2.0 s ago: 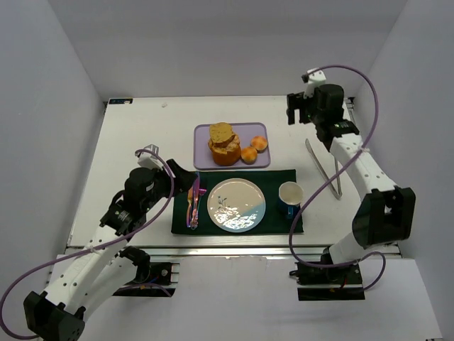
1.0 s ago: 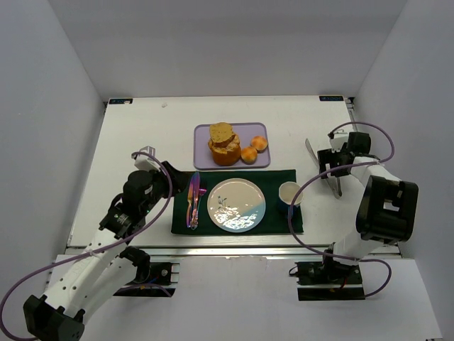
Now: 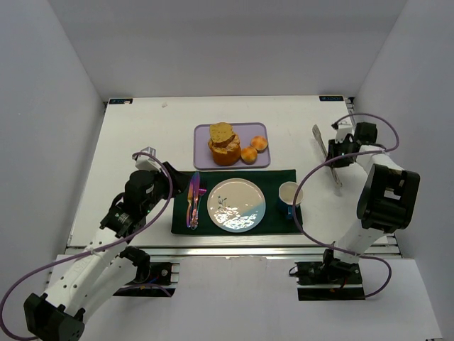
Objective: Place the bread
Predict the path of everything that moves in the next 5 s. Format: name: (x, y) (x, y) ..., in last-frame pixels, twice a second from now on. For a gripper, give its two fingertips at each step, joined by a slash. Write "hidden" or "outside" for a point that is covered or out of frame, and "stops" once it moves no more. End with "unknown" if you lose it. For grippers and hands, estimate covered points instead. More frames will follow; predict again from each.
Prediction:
metal tongs: (327, 155) (295, 132) (280, 137) (279, 140) (279, 142) (279, 144) (279, 145) (282, 148) stops
robot's right gripper: (326, 163)/(329, 163) (298, 140)/(305, 137) (283, 145)/(291, 139) (283, 148)/(292, 142) (283, 151)/(292, 144) (283, 155)/(292, 148) (283, 157)/(293, 150) (286, 155)/(290, 152) (285, 153)/(288, 151) (285, 152)/(293, 146) (286, 155)/(295, 148)

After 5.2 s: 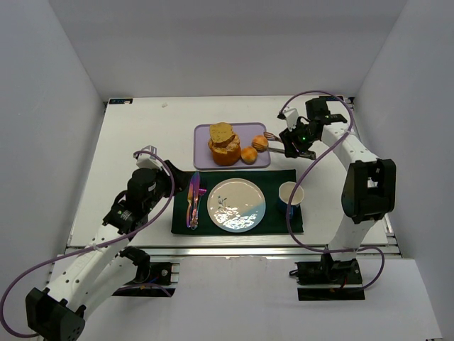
metal tongs: (283, 146) (282, 146) (277, 153) (265, 176) (255, 196) (256, 191) (251, 161) (246, 136) (246, 136) (250, 139) (255, 152)
small round bun: (260, 143) (259, 141) (248, 149) (232, 178) (226, 204) (227, 196) stops
slice of yellow bread: (221, 133) (221, 133) (221, 133) (221, 133) (221, 133) (221, 133) (221, 133) (221, 133) (222, 133) (222, 131) (223, 142)
robot's right gripper: (286, 156)/(294, 148) (287, 154)/(292, 150) (290, 145)/(294, 139) (271, 195)/(271, 187) (267, 198)/(265, 186) (266, 195)/(265, 179) (261, 176)/(263, 163) (249, 141)/(253, 129) (251, 146)/(254, 134) (256, 144)/(259, 136) (257, 149)/(258, 145)

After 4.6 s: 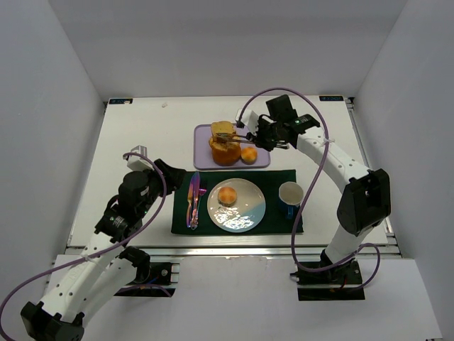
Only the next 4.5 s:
metal tongs: (251, 141) (256, 156) (261, 171) (266, 185) (269, 195) (266, 198) (269, 182) (295, 164) (322, 161) (323, 167)
slice of yellow bread: (223, 131) (224, 147) (224, 164) (228, 179) (233, 187) (235, 191) stops
robot's left gripper: (174, 174)/(184, 170) (174, 173)/(185, 169) (174, 173)/(184, 170) (173, 175)/(184, 172) (173, 176)/(184, 172) (173, 176)/(184, 172) (174, 176)/(185, 172) (176, 175)/(187, 171) (181, 175)/(191, 172) (183, 175)/(193, 171)
robot's right gripper: (257, 145)/(259, 139) (256, 147)/(257, 144) (263, 160)/(264, 157) (275, 194)/(276, 190) (280, 205)/(279, 192) (280, 204)/(279, 191) (277, 196)/(277, 184) (310, 146)/(316, 143) (320, 169)/(328, 169) (321, 173)/(339, 172)

